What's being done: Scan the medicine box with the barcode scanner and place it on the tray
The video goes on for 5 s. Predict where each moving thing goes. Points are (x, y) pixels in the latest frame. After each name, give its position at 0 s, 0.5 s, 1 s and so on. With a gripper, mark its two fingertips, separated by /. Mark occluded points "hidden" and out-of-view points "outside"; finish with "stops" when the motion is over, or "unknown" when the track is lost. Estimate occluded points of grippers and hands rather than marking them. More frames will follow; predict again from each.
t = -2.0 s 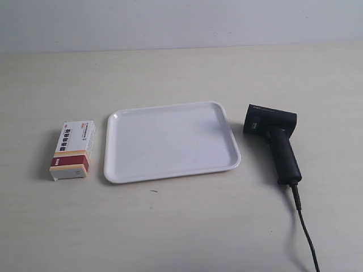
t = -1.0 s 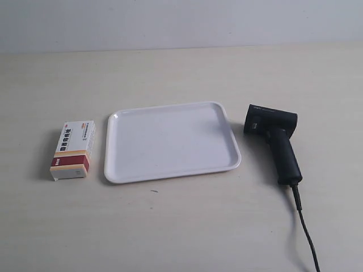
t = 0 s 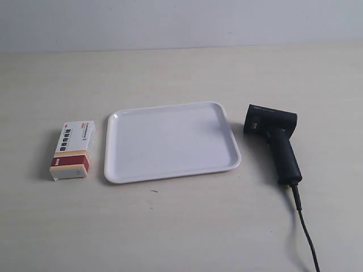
robot's left gripper: outside (29, 42)/(29, 42) (51, 69)/(51, 69) (49, 65)/(49, 65) (70, 101)/(76, 99) (62, 111)/(83, 106) (52, 127)/(81, 121) (48, 121)/(78, 112) (40, 118)/(79, 106) (45, 122)/(88, 116) (46, 133)/(89, 128)
robot's right gripper: outside outside outside outside outside outside (358, 72)/(359, 72) outside outside outside outside

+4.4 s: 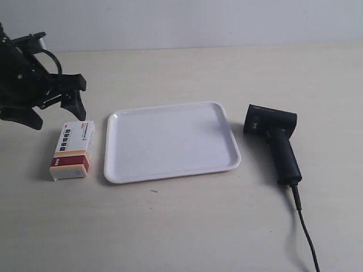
white and red medicine box: (73, 150) (73, 150) (73, 150) (73, 150) (73, 150) (72, 150) (69, 148) (64, 140) (63, 129) (68, 129) (72, 130)
robot's left gripper: (42, 126)/(84, 117) (41, 130)/(85, 125) (55, 144)/(98, 139) (54, 140)/(96, 136) (55, 138)/(96, 135) (58, 144)/(98, 141) (63, 148)/(93, 146) (63, 116)/(89, 126) (84, 114)/(78, 143) (91, 119)/(80, 150) (95, 118)/(86, 149)
robot's right gripper: outside outside outside outside outside outside outside outside (339, 106)/(340, 106) (333, 131)/(334, 131) (325, 123)/(325, 123)

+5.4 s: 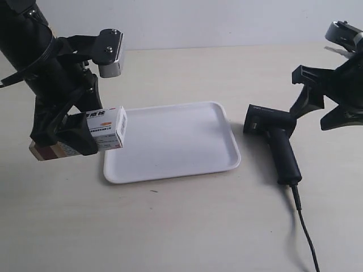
white and red medicine box: (79, 133) (81, 132) (82, 131) (83, 129) (84, 128) (85, 128) (87, 127) (101, 131) (110, 132) (113, 130) (117, 130)
black corded barcode scanner: (277, 140) (277, 140) (277, 140) (277, 140) (278, 140) (279, 140) (282, 137) (265, 138) (238, 145) (241, 143) (260, 137)
robot's left gripper: (101, 123)/(92, 153) (102, 122)/(95, 152) (103, 120)/(96, 150) (105, 117)/(98, 147) (105, 117)/(99, 147) (106, 117)/(99, 147) (107, 116)/(101, 146) (124, 130)/(119, 158) (128, 121)/(125, 149) stops
robot's right gripper: (289, 115)/(320, 126) (276, 130)/(311, 137) (265, 139)/(304, 148) (258, 140)/(295, 149) (259, 140)/(293, 148) (264, 142)/(287, 148) (267, 148)/(291, 152) (243, 143)/(267, 141) (224, 154)/(248, 149) (214, 149)/(237, 145) (229, 142)/(253, 139)

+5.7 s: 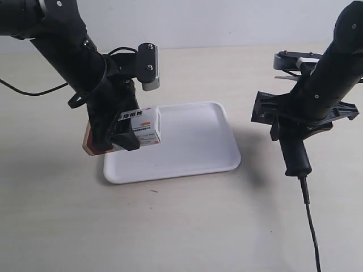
white and red medicine box: (122, 130) (139, 127) (149, 126) (150, 124) (153, 122) (157, 127) (161, 132) (163, 135) stops
black corded barcode scanner: (285, 129) (283, 136) (282, 140) stops
robot's left gripper: (138, 121)/(136, 149) (159, 106)/(158, 132) (163, 118)/(162, 142) (163, 117)/(162, 142) (166, 111)/(166, 135) (168, 128)/(169, 151) (170, 119)/(176, 146) (157, 82)/(159, 94) (137, 56)/(137, 56) (146, 85)/(147, 86) (138, 139)/(138, 139)
robot's right gripper: (271, 135)/(295, 137) (269, 145)/(292, 146) (268, 147)/(291, 148) (263, 147)/(296, 149) (269, 139)/(304, 142) (272, 132)/(308, 135) (272, 132)/(308, 135) (274, 133)/(306, 135) (297, 110)/(297, 110) outside outside

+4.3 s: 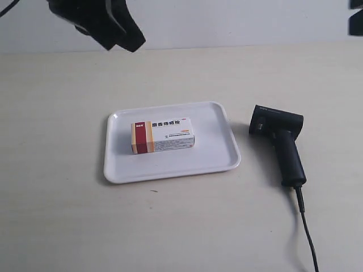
robot's left gripper: (140, 47)/(141, 47) (144, 135)/(145, 135) (138, 138)/(138, 138) (95, 82)/(95, 83) outside outside outside outside stops
robot's right gripper: (356, 25)/(356, 25) outside stops

